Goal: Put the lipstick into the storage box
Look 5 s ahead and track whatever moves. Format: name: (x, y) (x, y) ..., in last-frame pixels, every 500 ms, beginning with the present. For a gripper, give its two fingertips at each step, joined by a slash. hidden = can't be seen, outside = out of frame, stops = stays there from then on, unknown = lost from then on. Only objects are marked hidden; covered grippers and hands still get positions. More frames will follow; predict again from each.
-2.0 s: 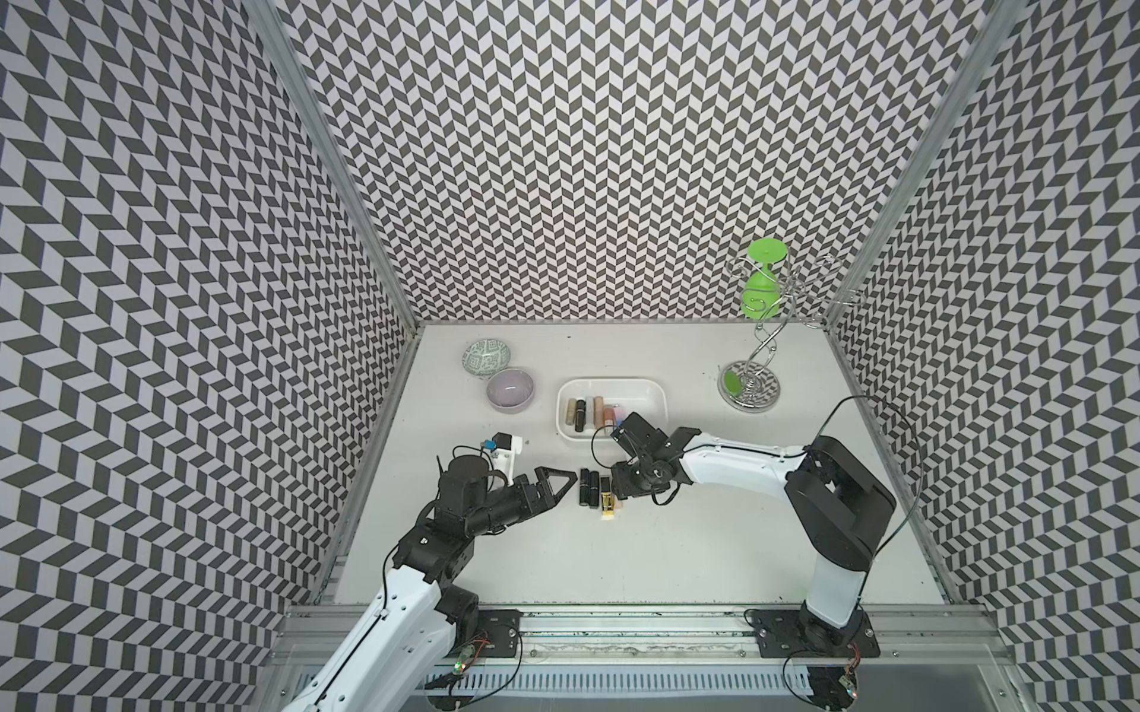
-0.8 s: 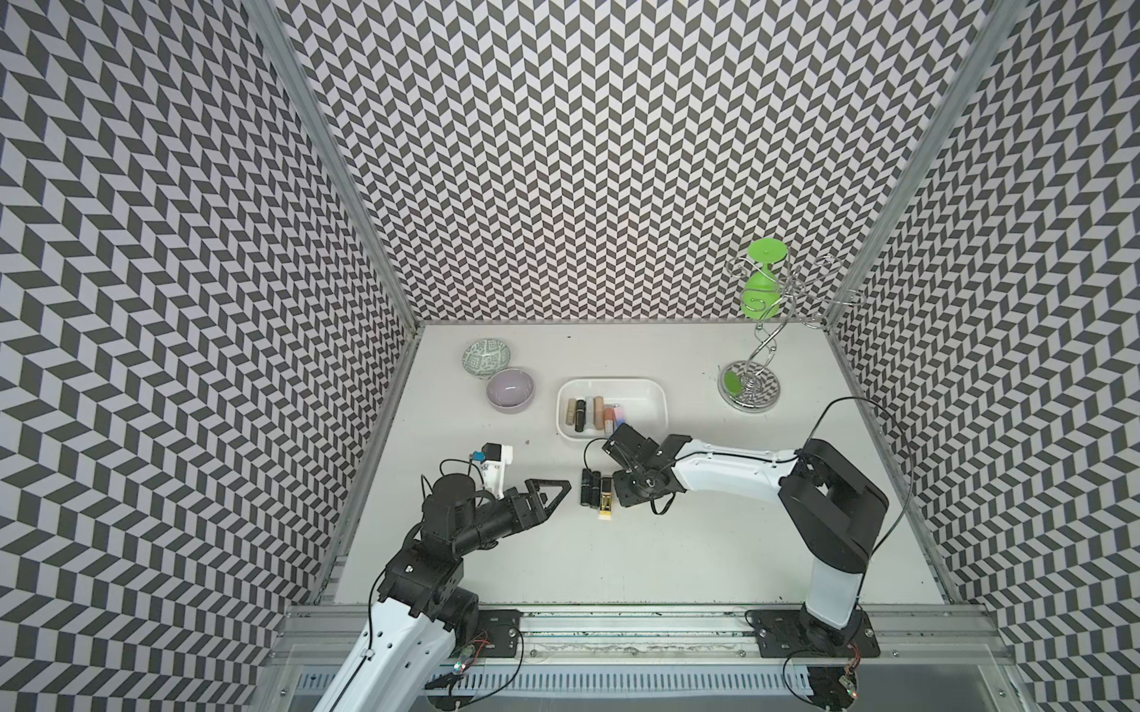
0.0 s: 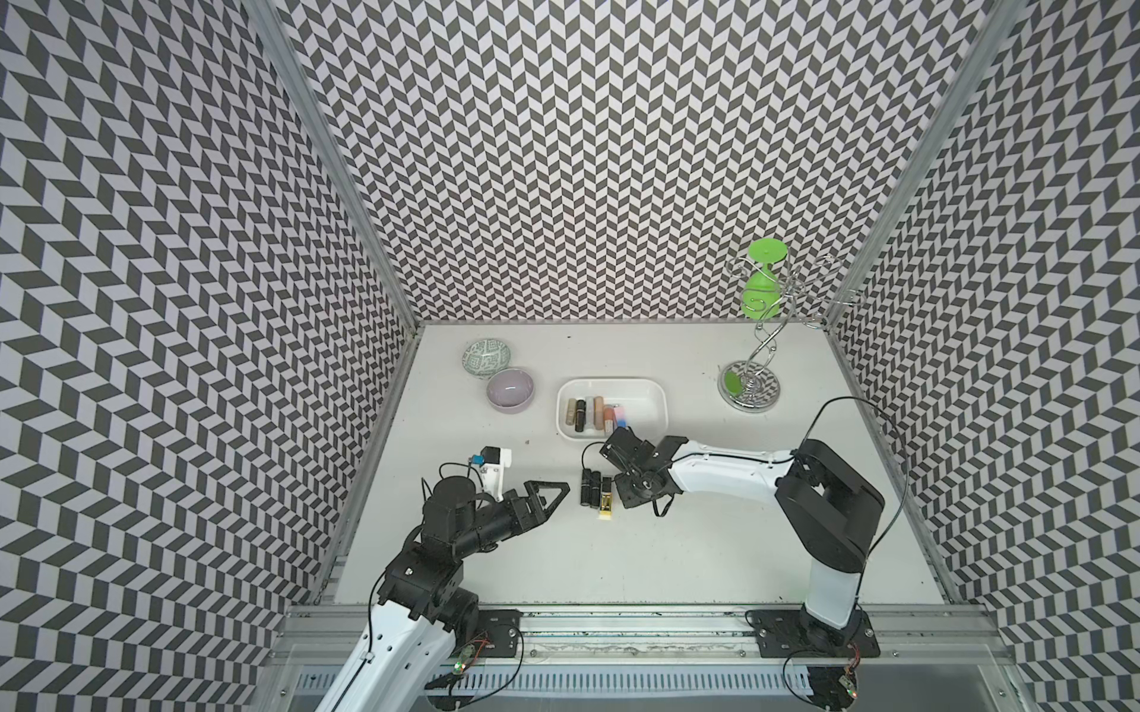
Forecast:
pale pink lipstick tube: hidden (623, 463) (628, 440) (619, 441) (616, 440) (616, 440) (616, 438) (615, 438) (615, 435) (618, 429) (625, 419)
robot's left gripper: (545, 500)/(568, 487) (548, 496)/(570, 484) (564, 471)/(578, 466) (582, 436)/(593, 436) (603, 429)/(613, 431) (610, 421)/(618, 422) (611, 422)/(617, 422) (614, 424)/(617, 424) (615, 423)/(618, 423) (621, 414)/(627, 412) (634, 403)/(641, 402)
robot's right gripper: (632, 491)/(642, 488) (626, 485)/(634, 483) (624, 454)/(630, 452) (617, 454)/(621, 452) (614, 452)/(617, 451) (614, 454)/(616, 453) (613, 450)/(615, 449) (611, 450)/(614, 449) (617, 440)/(625, 438) (666, 422)/(686, 420) (689, 439)/(713, 436)

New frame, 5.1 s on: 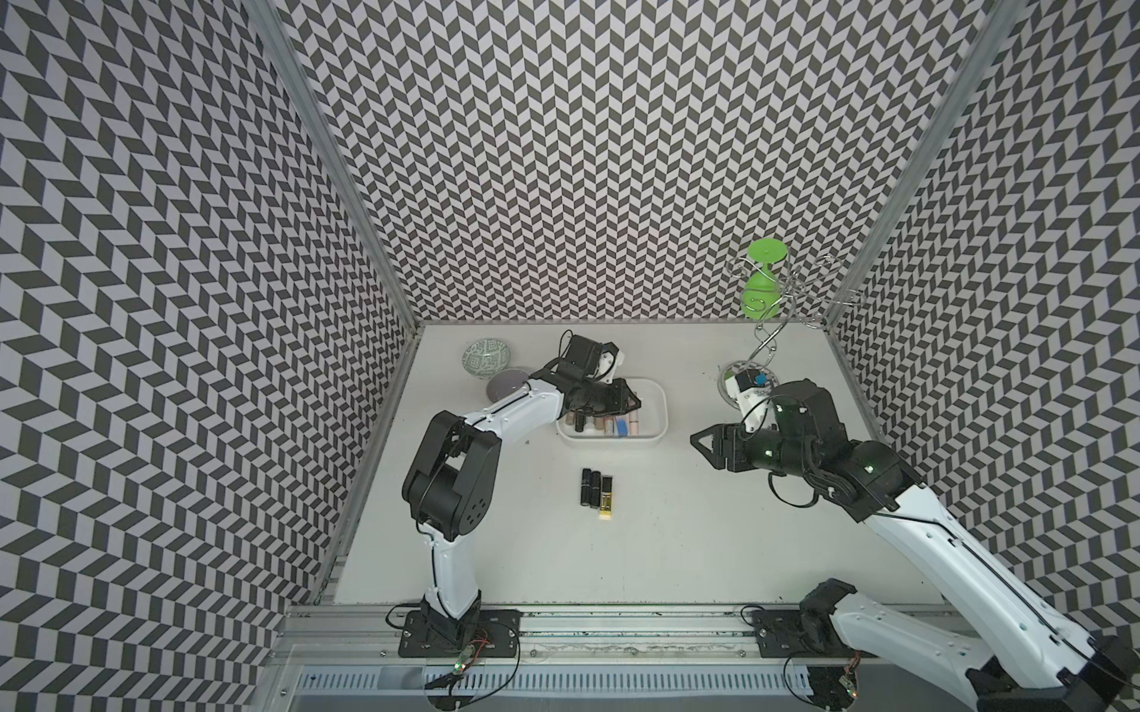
robot's left gripper: (634, 405)/(641, 404) (636, 406)/(643, 405) (631, 408)/(637, 406) (624, 408)/(631, 406) (623, 408)/(632, 406) (622, 406)/(633, 404) (632, 381)/(644, 378) (596, 408)/(612, 405) (555, 463)/(574, 459) (545, 475)/(567, 468) (542, 480)/(566, 472)
robot's right gripper: (691, 440)/(715, 437) (696, 448)/(721, 446) (695, 449)/(720, 447) (695, 449)/(720, 449) (696, 452)/(720, 452) (696, 452)/(720, 452) (695, 450)/(719, 451) (672, 453)/(694, 453) (616, 490)/(642, 484) (602, 522)/(634, 508) (594, 521)/(625, 505)

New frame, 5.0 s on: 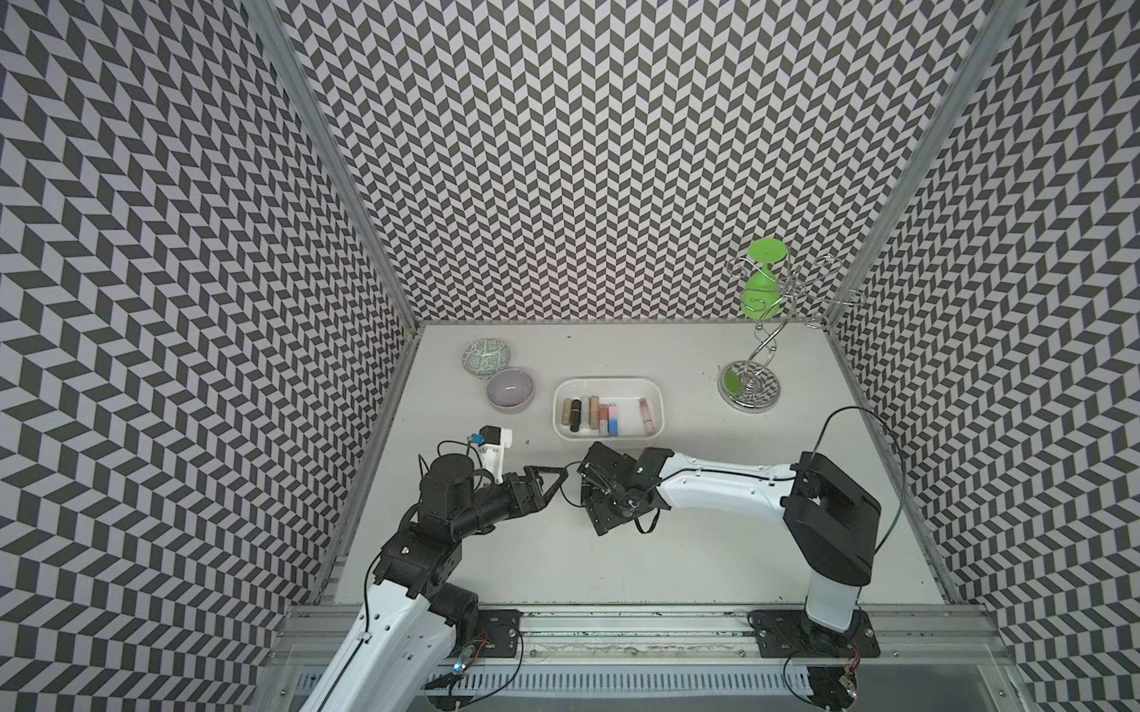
black and gold lipstick: hidden hidden hidden hidden hidden hidden (622, 489) (622, 486) (628, 473) (643, 452) (656, 432)
robot's right gripper: (594, 521)/(625, 505) (595, 519)/(626, 503) (596, 512)/(627, 497) (608, 503)/(640, 490) (614, 501)/(640, 489) (616, 493)/(637, 484) (606, 485)/(625, 476) (612, 480)/(622, 475) (613, 466)/(624, 463) (631, 451)/(641, 451) (647, 424)/(656, 426)

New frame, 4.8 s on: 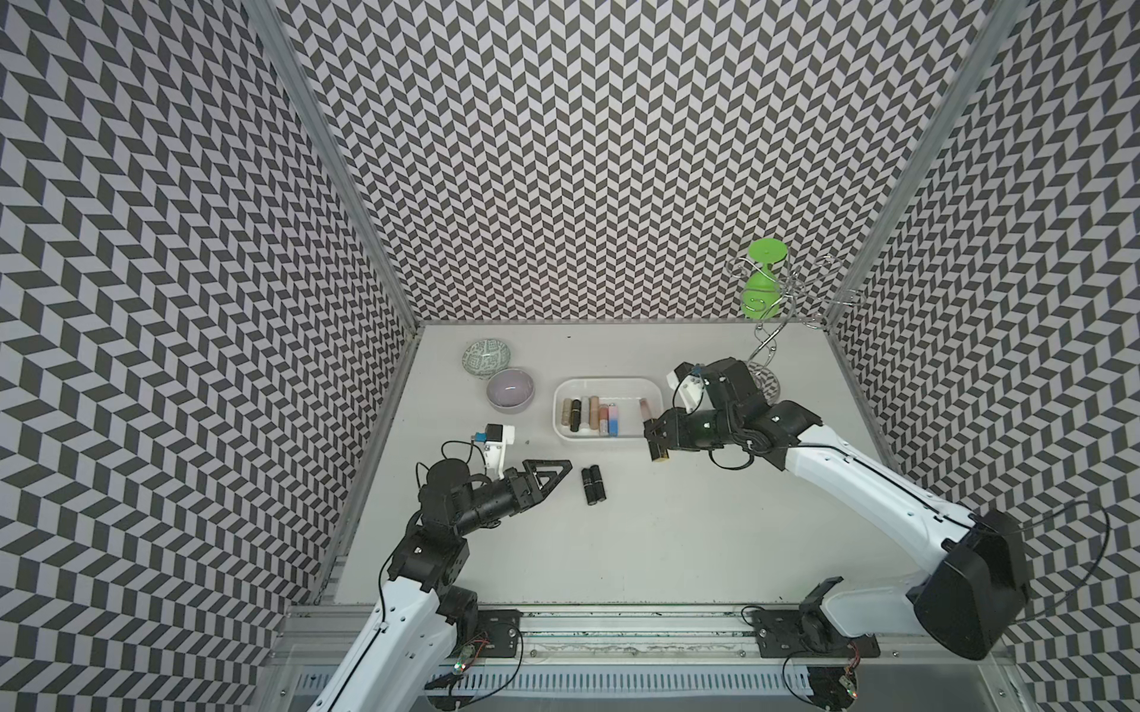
black and gold lipstick: (657, 441) (653, 418) (643, 415) (635, 414) (631, 415) (632, 416) (632, 415) (626, 417) stops
robot's right gripper: (645, 434)/(654, 435) (644, 407)/(652, 408) (633, 405)/(642, 406) (625, 406)/(634, 407) (620, 407)/(628, 408) (625, 410)/(634, 411) (623, 407)/(631, 409) (618, 405)/(627, 407) (613, 402)/(627, 405) (617, 393)/(631, 397) (638, 397)/(653, 400)

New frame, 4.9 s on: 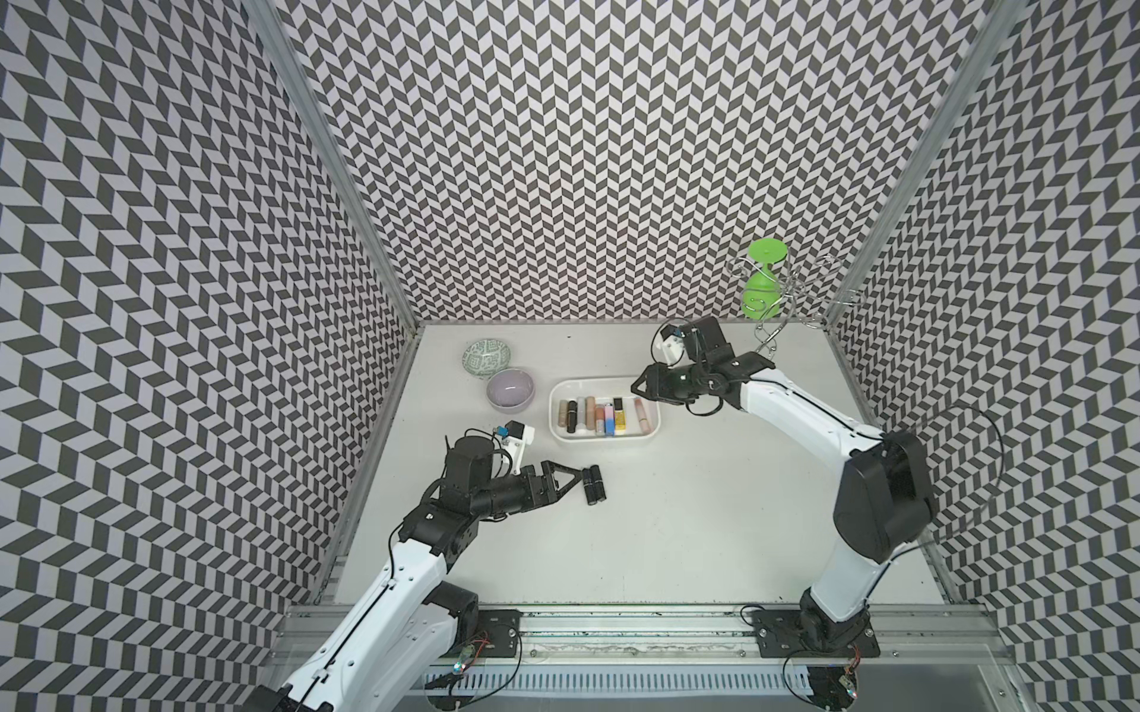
black lipstick: (598, 484) (598, 484) (598, 484) (598, 484) hidden hidden hidden hidden hidden (623, 452) (644, 441)
robot's left gripper: (559, 484)/(581, 476) (574, 507)/(597, 498) (556, 515)/(582, 503) (544, 515)/(573, 505) (545, 511)/(575, 502) (545, 510)/(574, 502) (545, 510)/(574, 502) (545, 510)/(574, 501) (547, 509)/(576, 500) (552, 500)/(579, 493) (574, 472)/(595, 468)
robot's right gripper: (632, 388)/(646, 391) (645, 454)/(662, 454) (601, 495)/(620, 489) (589, 492)/(609, 485) (593, 492)/(610, 485) (596, 491)/(611, 485) (599, 490)/(611, 485) (600, 492)/(611, 486) (605, 486)/(614, 482) (615, 473)/(625, 470) (652, 443)/(660, 442)

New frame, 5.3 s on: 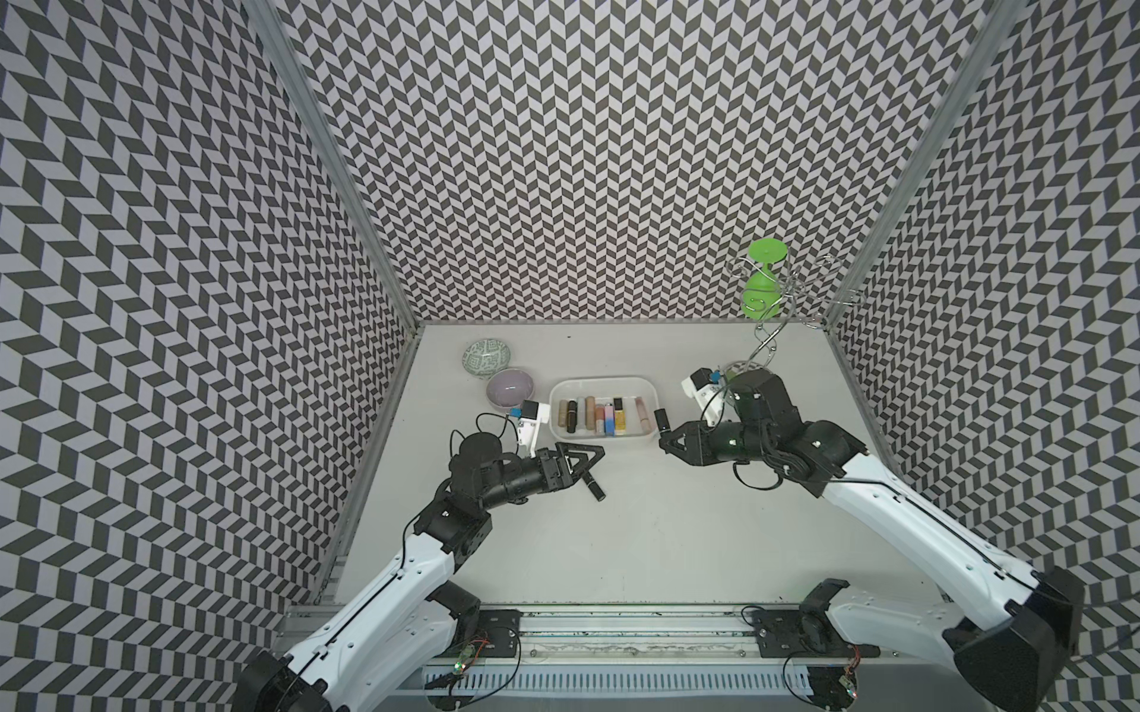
black lipstick: (664, 429) (646, 427) (627, 426) (610, 439) (604, 447) (604, 447) (604, 447) (602, 447) (598, 456) (606, 444) (623, 419)
robot's left gripper: (587, 456)/(603, 451) (604, 441)/(613, 443) (606, 436)/(614, 441) (605, 432)/(613, 438) (606, 429)/(612, 433) (607, 429)/(610, 430) (609, 431)/(611, 432) (609, 432)/(612, 433) (602, 433)/(607, 432) (599, 449)/(606, 447) (623, 409)/(630, 407)
robot's right gripper: (661, 443)/(668, 442) (651, 438)/(655, 438) (630, 439)/(631, 440) (609, 457)/(609, 456) (603, 463)/(604, 463) (603, 464)/(603, 464) (602, 462)/(603, 462) (601, 460)/(602, 458) (615, 433)/(628, 431) (669, 485)/(692, 482) (693, 489)/(717, 487)

